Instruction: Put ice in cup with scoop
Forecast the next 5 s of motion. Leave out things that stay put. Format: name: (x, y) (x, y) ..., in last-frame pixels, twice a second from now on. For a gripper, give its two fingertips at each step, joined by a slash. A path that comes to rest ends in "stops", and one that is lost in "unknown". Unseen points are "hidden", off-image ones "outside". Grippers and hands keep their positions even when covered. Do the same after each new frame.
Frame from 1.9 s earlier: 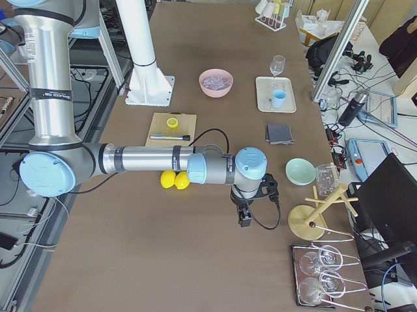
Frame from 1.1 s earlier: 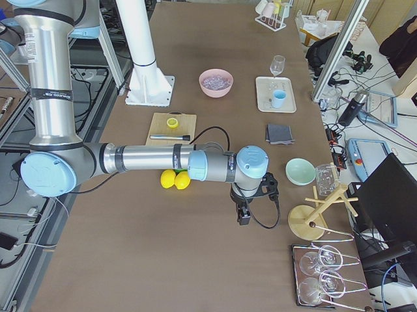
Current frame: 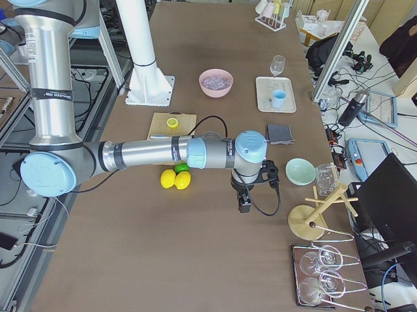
metal scoop: hidden (248, 157) (248, 157) (248, 157) (248, 157) (248, 157) (248, 157) (248, 157) (249, 152) (250, 147) (250, 141)
robot's left gripper: outside/(229, 4) (235, 7)/(232, 12) (237, 19)/(231, 22) (237, 29)/(230, 30) (237, 36)/(229, 37) (234, 44)/(224, 44) (231, 51)/(220, 50) (229, 56)/(216, 57) (227, 59)/(214, 59) (224, 64)/(211, 65) (226, 70)/(212, 71)
robot's right gripper: (236, 187)/(241, 210) (235, 171)/(237, 191) (230, 158)/(228, 177) (228, 149)/(225, 165) (231, 145)/(230, 161) (231, 146)/(231, 161) (229, 152)/(230, 166) (226, 154)/(227, 165) (226, 160)/(226, 163) (225, 152)/(226, 155) (226, 144)/(227, 148)

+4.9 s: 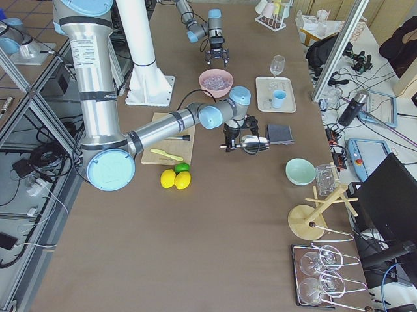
metal scoop: (250, 144) (249, 131) (250, 121) (246, 112) (237, 104) (229, 95) (225, 86) (223, 80) (223, 81) stops
robot's left gripper: (225, 69)/(212, 70) (227, 72)/(214, 73) (228, 70)/(215, 72) (227, 75)/(214, 76) (226, 78)/(212, 79) (224, 79)/(211, 80) stops
robot's right gripper: (226, 146)/(227, 150) (227, 138)/(229, 141) (232, 135)/(235, 137) (226, 124)/(230, 126) (220, 116)/(224, 117) (223, 108)/(227, 108) (226, 95)/(230, 95) (222, 93)/(226, 93) stops

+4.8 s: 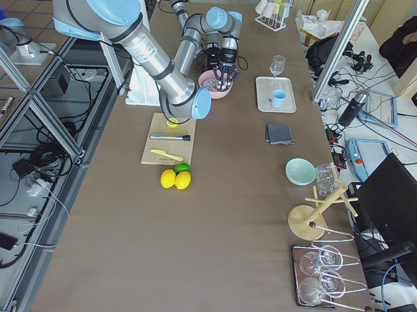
robot's right gripper: (221, 90)/(225, 91) (218, 89)/(222, 90) (216, 87)/(220, 87) (214, 87)/(218, 88) (213, 87)/(217, 88) (213, 87)/(217, 88) (214, 89)/(218, 90) (216, 88)/(220, 89) (218, 89)/(222, 90) (217, 92)/(221, 93) (214, 96)/(218, 96)

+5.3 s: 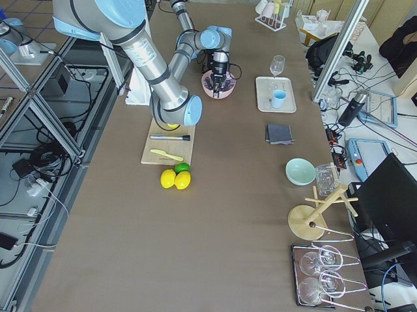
metal scoop: (219, 85) (220, 84) (221, 84) (222, 83) (223, 81) (225, 78) (228, 76) (236, 73) (244, 71) (262, 71) (265, 79)
pink bowl of ice: (218, 84) (220, 84) (221, 83) (223, 83) (224, 83) stops
robot's left gripper: (221, 80)/(208, 81) (226, 79)/(212, 80) (227, 79)/(214, 80) (227, 79)/(214, 80) (227, 79)/(213, 80) (227, 79)/(213, 80) (226, 79)/(213, 80) (226, 79)/(213, 80) (228, 78)/(215, 78) (231, 71)/(218, 71) (240, 56)/(228, 57)
robot's right gripper: (214, 97)/(217, 98) (213, 99)/(217, 99) (212, 99)/(216, 99) (214, 98)/(217, 99) (215, 97)/(218, 98) (216, 94)/(219, 95) (217, 91)/(220, 92) (223, 91)/(226, 92) (232, 88)/(235, 90) (244, 87)/(247, 89) (245, 90)/(248, 93)

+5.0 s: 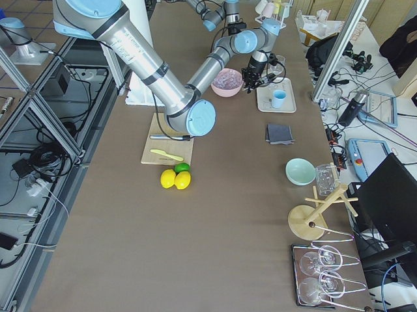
metal scoop: (265, 80) (264, 82) (265, 89) (267, 90) (268, 90) (268, 89) (268, 89) (272, 87) (266, 99) (259, 114) (254, 131)
robot's left gripper: (240, 55)/(228, 56) (246, 45)/(236, 49) (247, 38)/(239, 43) (246, 26)/(240, 31) (237, 12)/(234, 16) (233, 3)/(232, 8) stops
robot's right gripper: (245, 90)/(248, 93) (246, 89)/(248, 91) (248, 93)/(250, 95) (251, 93)/(253, 95) (252, 91)/(255, 93) (253, 89)/(255, 92) (253, 89)/(255, 91) (256, 89)/(259, 91) (252, 98)/(255, 101) (236, 114)/(237, 117) (229, 130)/(229, 133)

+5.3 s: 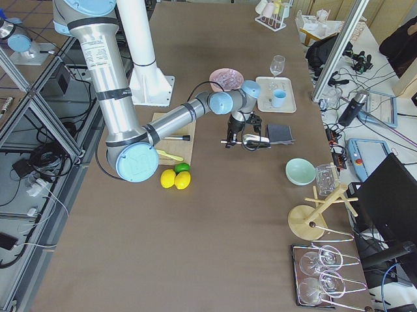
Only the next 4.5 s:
metal scoop: (251, 142) (247, 147) (243, 152) (239, 153) stops
robot's right gripper: (226, 142)/(227, 145) (225, 148)/(225, 151) (220, 149)/(220, 152) (215, 149)/(215, 152) (214, 146)/(213, 153) (219, 131)/(217, 145) (240, 134)/(243, 151) (249, 169)/(255, 189) (235, 203)/(238, 227) (230, 208)/(234, 232)

